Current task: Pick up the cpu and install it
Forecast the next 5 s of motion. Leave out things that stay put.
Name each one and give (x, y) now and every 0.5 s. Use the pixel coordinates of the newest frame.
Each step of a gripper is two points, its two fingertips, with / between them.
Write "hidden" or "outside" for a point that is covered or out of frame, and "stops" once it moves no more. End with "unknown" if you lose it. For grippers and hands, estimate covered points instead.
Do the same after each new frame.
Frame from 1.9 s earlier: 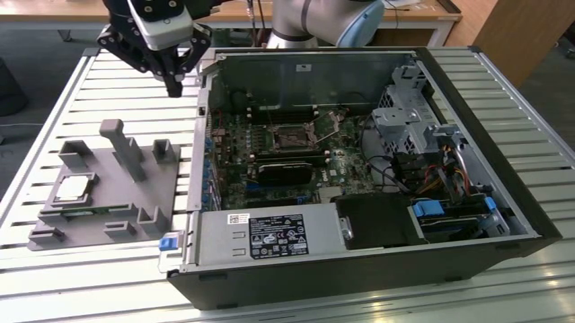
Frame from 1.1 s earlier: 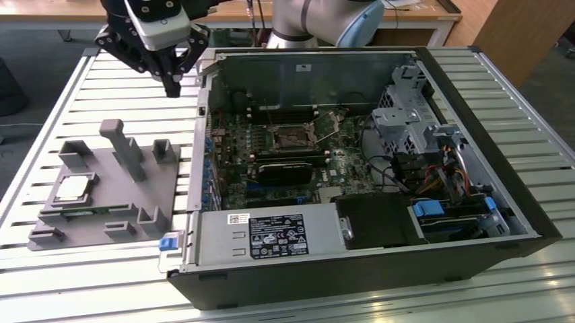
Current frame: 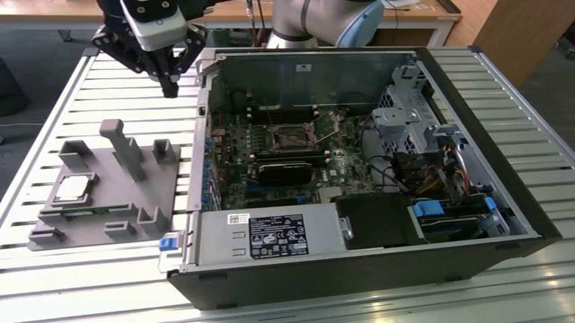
gripper: (174, 102)/(174, 102) (173, 102)/(173, 102) (172, 103)/(172, 103) (171, 103)/(171, 103) (170, 103)/(170, 103) (169, 103)/(168, 103) (166, 103)/(165, 103) (161, 104)/(160, 104) (151, 104)/(150, 104) (145, 105)/(144, 105) (141, 105)/(141, 105)

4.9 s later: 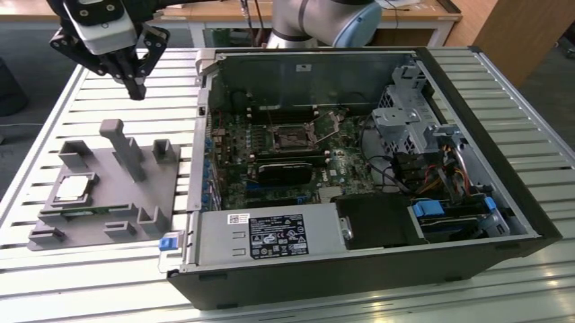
gripper: (142, 105)/(141, 105) (138, 105)/(138, 105) (137, 105)/(136, 105) (134, 106)/(134, 106) (132, 106)/(132, 106) (130, 106)/(130, 106) (128, 106)/(128, 106) (127, 107)/(126, 107) (125, 107)/(125, 107) stops

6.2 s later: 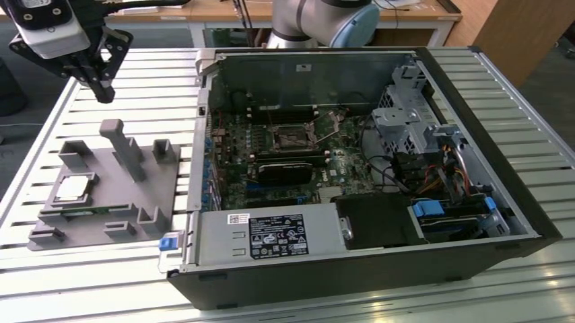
gripper: (110, 108)/(110, 108) (108, 108)/(108, 108) (106, 108)/(106, 108) (105, 108)/(104, 108) (103, 109)/(103, 109) (101, 109)/(101, 109) (98, 109)/(97, 109) (92, 110)/(91, 110) (80, 110)/(80, 110) (66, 111)/(65, 111) (54, 112)/(53, 112)

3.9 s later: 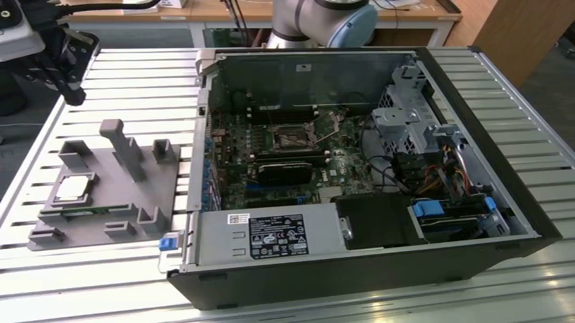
gripper: (83, 110)/(82, 110) (69, 111)/(68, 111) (56, 112)/(56, 112) (44, 112)/(44, 112) (34, 113)/(33, 113) (27, 113)/(26, 113) (27, 114)/(27, 114) (27, 115)/(27, 115) (27, 119)/(27, 119) (29, 126)/(28, 126) (36, 132)/(23, 132)

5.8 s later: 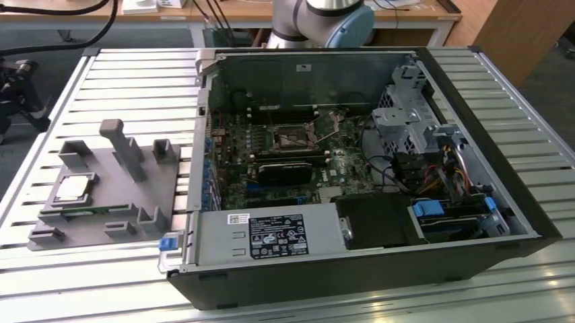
gripper: (45, 138)/(13, 139) (50, 141)/(13, 142) (52, 144)/(16, 145) (54, 146)/(18, 146) (55, 147)/(19, 148) (56, 148)/(20, 149) (56, 149)/(20, 150) stops

